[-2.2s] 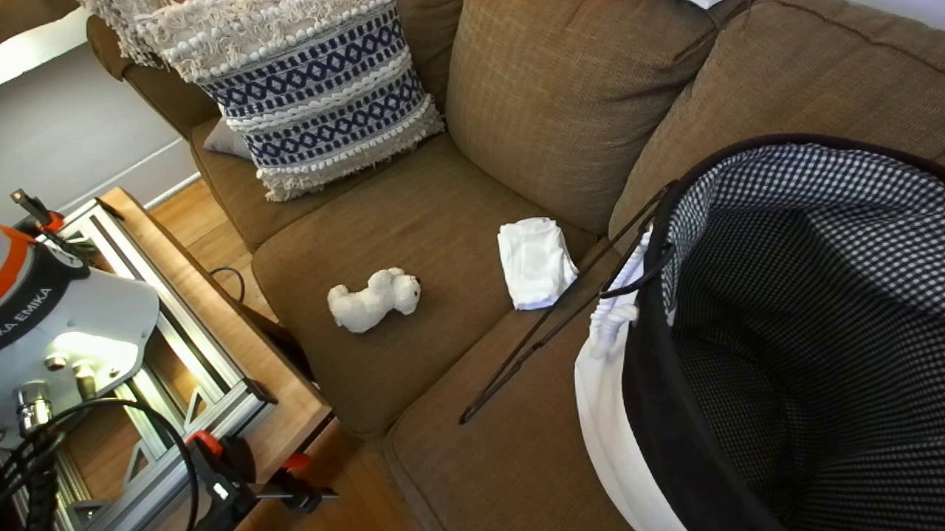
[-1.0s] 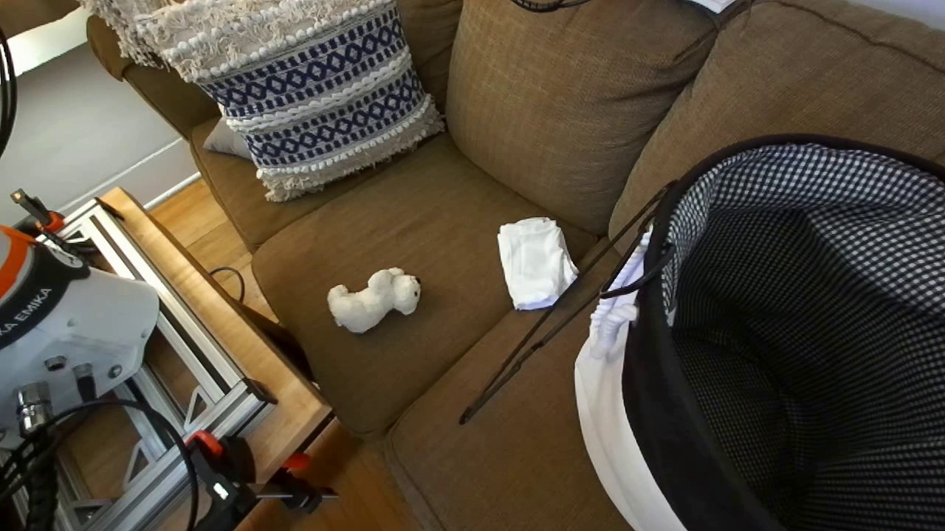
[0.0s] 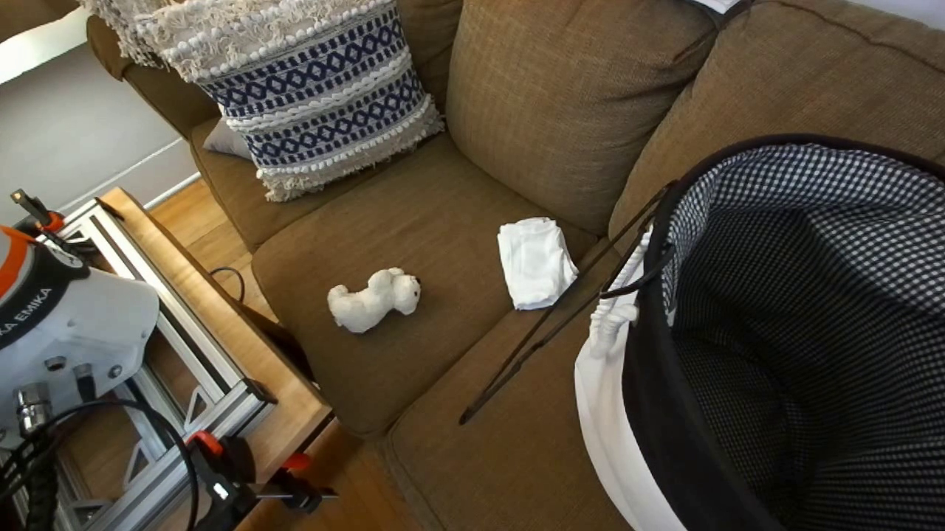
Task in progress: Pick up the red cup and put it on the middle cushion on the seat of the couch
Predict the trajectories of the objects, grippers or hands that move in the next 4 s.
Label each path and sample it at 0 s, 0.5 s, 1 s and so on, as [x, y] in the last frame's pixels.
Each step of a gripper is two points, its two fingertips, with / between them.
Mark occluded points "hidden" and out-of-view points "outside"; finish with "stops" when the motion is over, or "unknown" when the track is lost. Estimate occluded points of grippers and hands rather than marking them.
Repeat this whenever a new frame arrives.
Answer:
red cup: hidden hidden [381, 66] [382, 72] [385, 87] [398, 133] [428, 144] [442, 152] [443, 162]
gripper: outside outside [429, 32]/[409, 11] [401, 64]/[382, 40] [402, 90]/[386, 69] [405, 132]/[393, 114] [433, 142]/[422, 125] [452, 151]/[441, 136] [445, 156]/[429, 133]

